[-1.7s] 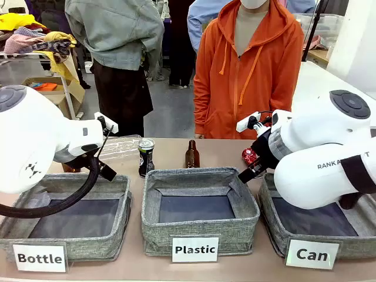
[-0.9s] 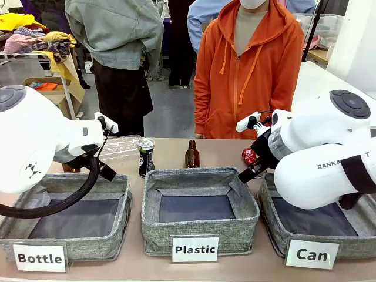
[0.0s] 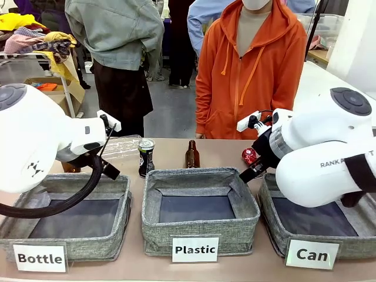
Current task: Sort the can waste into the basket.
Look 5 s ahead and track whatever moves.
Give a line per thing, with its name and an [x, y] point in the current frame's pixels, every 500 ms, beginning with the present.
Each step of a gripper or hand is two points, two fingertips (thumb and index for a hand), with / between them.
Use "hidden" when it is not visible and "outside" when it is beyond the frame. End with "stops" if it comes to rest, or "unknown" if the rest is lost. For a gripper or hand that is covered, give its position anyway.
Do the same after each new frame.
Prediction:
large clear plastic bottle: [116, 148] [116, 148] [116, 148] [116, 148] [116, 148] [116, 148] [116, 148] [116, 148] [127, 151] [152, 159] [178, 168]
hand on the left: [203, 138]/[199, 142] [202, 138]/[199, 142] [202, 138]/[199, 142] [199, 138]/[195, 141] [195, 137]/[192, 141] [193, 137]/[189, 140] [179, 130]/[175, 131] [152, 130]/[139, 127] [147, 145]/[121, 142] [176, 147]/[146, 149] [204, 149]/[172, 156]
robot's left gripper: [115, 178]/[95, 164] [113, 165]/[89, 159] [35, 153]/[33, 159] outside outside outside outside [72, 146]/[72, 145] [81, 138]/[77, 133] outside outside
robot's right gripper: [260, 164]/[241, 178] [276, 152]/[250, 159] [314, 151]/[301, 138] outside outside outside stops

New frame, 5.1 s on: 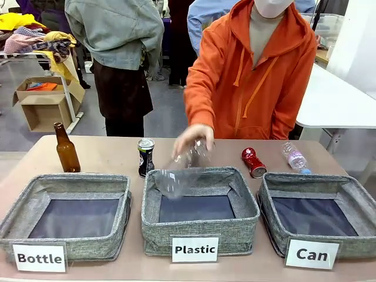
large clear plastic bottle: [183, 169] [194, 189] [202, 205] stops
brown glass bottle: [67, 150] [67, 150] [67, 150] [67, 150] [67, 150] [67, 150] [67, 150] [68, 149] [70, 147] [71, 145] [82, 171]
hand on the left: [210, 149]/[177, 157] [212, 129]/[195, 135] [205, 120]/[201, 124] [180, 137]/[177, 140] [174, 139]/[171, 142] [165, 132]/[161, 134] [151, 121]/[146, 120] [116, 124]/[111, 127] [87, 126]/[84, 134] [58, 127]/[56, 142] [73, 157]/[65, 169]
robot's left gripper: outside [24, 127]/[20, 124] [95, 131]/[87, 116] [131, 182]/[128, 160] [129, 170]/[126, 147] [132, 167]/[131, 146] [132, 168]/[130, 151] [101, 149]/[99, 130] outside outside outside

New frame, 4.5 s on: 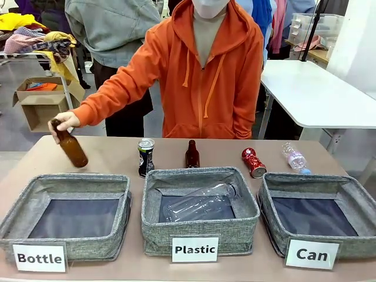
brown glass bottle: [71, 145] [82, 171] [93, 196] [102, 216] [103, 216] [104, 216] [104, 216] [104, 216] [104, 216] [104, 216] [107, 216]
hand on the left: [58, 127]/[56, 142] [73, 157]/[65, 169] [88, 187]/[73, 197] [106, 204]/[88, 212] [141, 173]/[130, 179] [176, 142]/[173, 146] [179, 137]/[176, 140] [177, 137]/[174, 141] [178, 138]/[175, 142] outside outside
hand on the right: outside outside outside outside outside outside outside outside outside [234, 127]/[234, 130] [275, 131]/[281, 134]
robot's left gripper: outside outside outside outside outside [84, 146]/[85, 128] [120, 151]/[120, 136] [130, 161]/[130, 148] [142, 162]/[141, 150] [150, 165]/[149, 152] [158, 161]/[158, 158]

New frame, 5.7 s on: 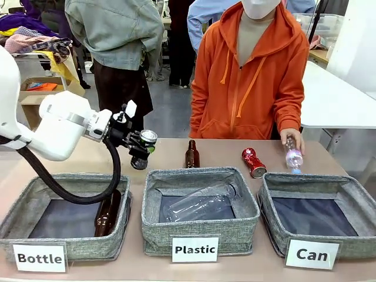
crushed black can: [144, 150] [105, 123] [72, 147] [137, 151] [134, 146] [200, 137] [288, 156] [314, 179] [317, 175] [314, 188] [304, 212]
small water bottle with blue cap: [293, 155] [252, 142] [193, 172] [188, 187] [189, 192] stops
hand on the left: outside [193, 138]/[191, 141] [193, 135]/[192, 139] [196, 132]/[194, 137] [191, 135]/[189, 138] outside outside [184, 137]/[181, 140] [195, 137]/[189, 139] [197, 134]/[190, 135] [199, 150]/[187, 149]
hand on the right: [284, 143]/[298, 149] [256, 125]/[259, 135] [201, 151]/[201, 160] [201, 146]/[200, 152] [237, 140]/[240, 143] outside outside outside outside outside outside
robot's left gripper: [159, 153]/[159, 151] [123, 129]/[123, 129] [96, 156]/[96, 156] [157, 160]/[157, 160] [151, 153]/[151, 153] [223, 144]/[223, 144] [308, 163]/[308, 163] [331, 187]/[331, 187] [335, 184]/[333, 181] [336, 187]/[330, 173] [334, 191]/[324, 165]

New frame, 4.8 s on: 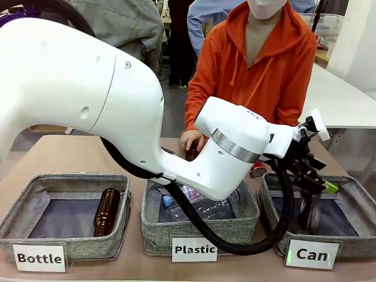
crushed black can: [309, 210] [295, 214] stops
brown glass bottle: [192, 157] hidden hidden [82, 211] [83, 214] stops
hand on the left: [199, 150]/[187, 149] outside outside [98, 184]/[75, 194] [97, 176]/[73, 172] outside [190, 136]/[187, 139] [186, 137]/[182, 140] [185, 138]/[181, 141] [185, 139]/[181, 142] outside
robot's left gripper: [336, 190]/[327, 168] [331, 188]/[322, 161] [295, 156]/[287, 137] [280, 157]/[271, 139] [279, 159]/[270, 142] [272, 163]/[262, 149] [195, 136]/[193, 132] [86, 117]/[99, 133] [28, 135]/[46, 154] [38, 137]/[54, 155] [38, 137]/[54, 155]
robot's right gripper: outside outside outside outside outside outside outside [361, 163]/[360, 130] [300, 159]/[299, 128] stops

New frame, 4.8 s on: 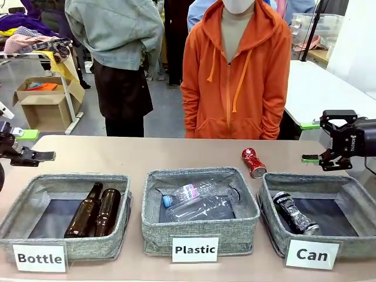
crushed red can: [254, 163] [254, 163] [254, 163] [254, 163] [254, 163] [254, 163] [254, 163] [254, 162] [261, 162] [283, 169] [305, 176]
robot's right gripper: [301, 158]/[300, 127] [300, 160]/[298, 130] [290, 160]/[267, 145] [289, 153]/[262, 148] [285, 152]/[259, 150] [272, 159]/[249, 158] [263, 167]/[242, 165] [260, 168]/[244, 167] [253, 169]/[248, 169] [255, 158]/[255, 158] [282, 165]/[282, 165]

